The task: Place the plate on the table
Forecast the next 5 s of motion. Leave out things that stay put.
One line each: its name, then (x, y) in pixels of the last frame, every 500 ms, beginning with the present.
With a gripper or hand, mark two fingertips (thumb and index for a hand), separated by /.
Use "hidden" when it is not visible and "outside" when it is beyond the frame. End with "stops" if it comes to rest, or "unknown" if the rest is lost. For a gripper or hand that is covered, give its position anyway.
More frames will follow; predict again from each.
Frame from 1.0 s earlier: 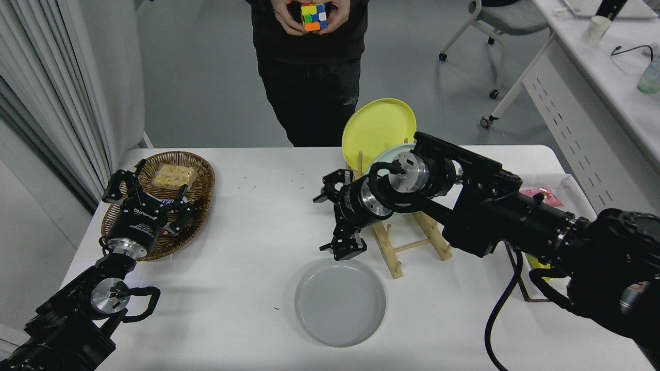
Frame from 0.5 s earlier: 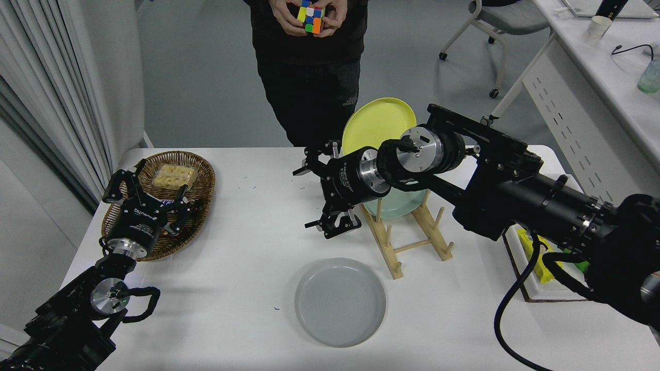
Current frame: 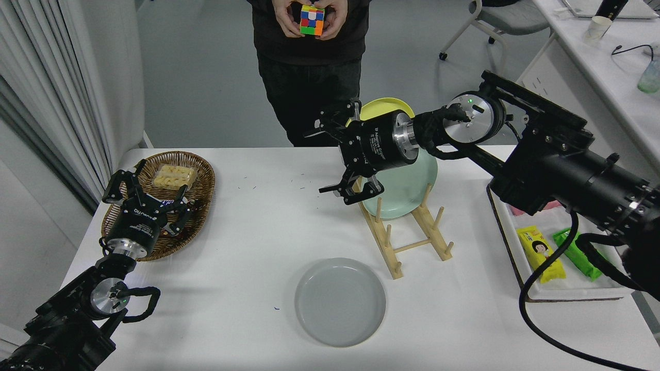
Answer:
Rubik's cube: (312, 21) (319, 18) (316, 19) (318, 17) (318, 20) (317, 20) (319, 17) (335, 15) (368, 13) (420, 6) hidden
left hand: (308, 4)/(299, 32) (309, 3)/(306, 28) (308, 4)/(304, 28) (306, 5)/(309, 20) (310, 6)/(308, 29) (312, 4)/(306, 30) (312, 3)/(309, 27) (321, 4)/(325, 22) (358, 10)/(362, 26) (442, 2)/(443, 8) (461, 28)/(453, 35)
right hand: (317, 4)/(325, 31) (324, 4)/(329, 29) (319, 3)/(328, 28) (323, 5)/(329, 25) (325, 7)/(330, 29) (323, 5)/(329, 30) (324, 3)/(330, 28) (339, 2)/(346, 25) (375, 2)/(379, 19) (429, 2)/(427, 14) outside
robot's right gripper: (308, 132)/(319, 184) (318, 119)/(330, 170) (325, 90)/(335, 145) (351, 61)/(348, 119) (398, 27)/(378, 83) (444, 38)/(420, 83) (470, 79)/(441, 117) (490, 114)/(454, 145) (515, 138)/(475, 165) (563, 160)/(518, 179) (554, 158)/(514, 181)

